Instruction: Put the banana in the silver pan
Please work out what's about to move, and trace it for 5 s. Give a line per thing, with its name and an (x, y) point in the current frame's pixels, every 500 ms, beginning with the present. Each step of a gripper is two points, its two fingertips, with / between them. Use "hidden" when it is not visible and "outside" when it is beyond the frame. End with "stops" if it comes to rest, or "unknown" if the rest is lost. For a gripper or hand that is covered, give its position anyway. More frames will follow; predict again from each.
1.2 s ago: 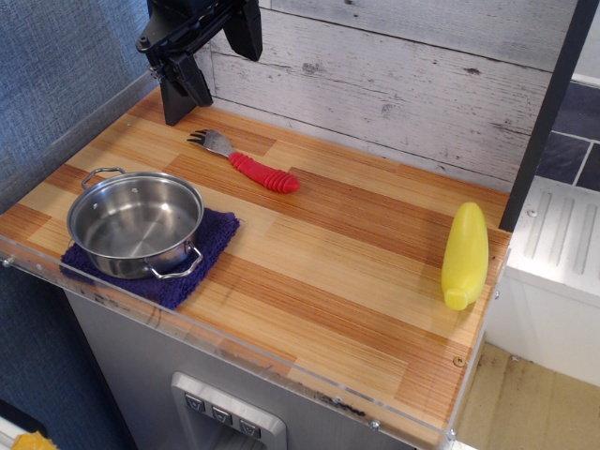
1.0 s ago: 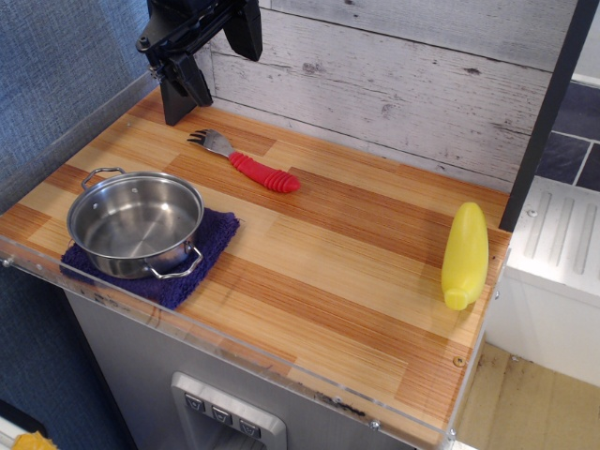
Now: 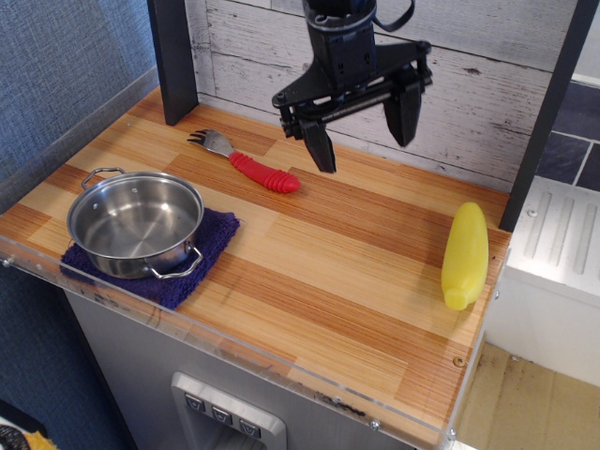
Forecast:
yellow banana: (466, 256) (466, 256) (466, 256) (463, 256) (457, 255) (469, 240) (403, 194) (316, 142) (230, 117) (167, 157) (135, 202)
black robot gripper: (329, 172)/(404, 145) (373, 219)/(452, 213) (399, 250)/(478, 252) (419, 274)/(492, 280) (427, 281)/(484, 287) (437, 267)/(495, 274) (372, 224)/(431, 227) (289, 176)/(347, 172) (205, 151)/(262, 146) (142, 189)/(199, 186) (110, 233)/(166, 229)

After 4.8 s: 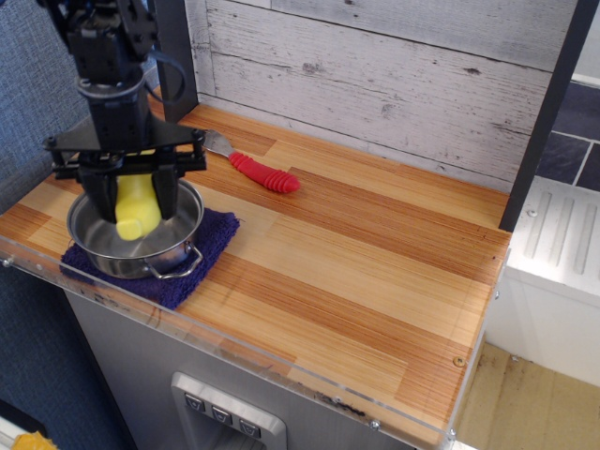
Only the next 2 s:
yellow banana: (137, 191) (134, 213) stops
black robot gripper: (112, 222)/(169, 218) (106, 246)/(165, 240) (97, 255)/(171, 244) (107, 219)/(184, 207) (125, 159)/(206, 145)

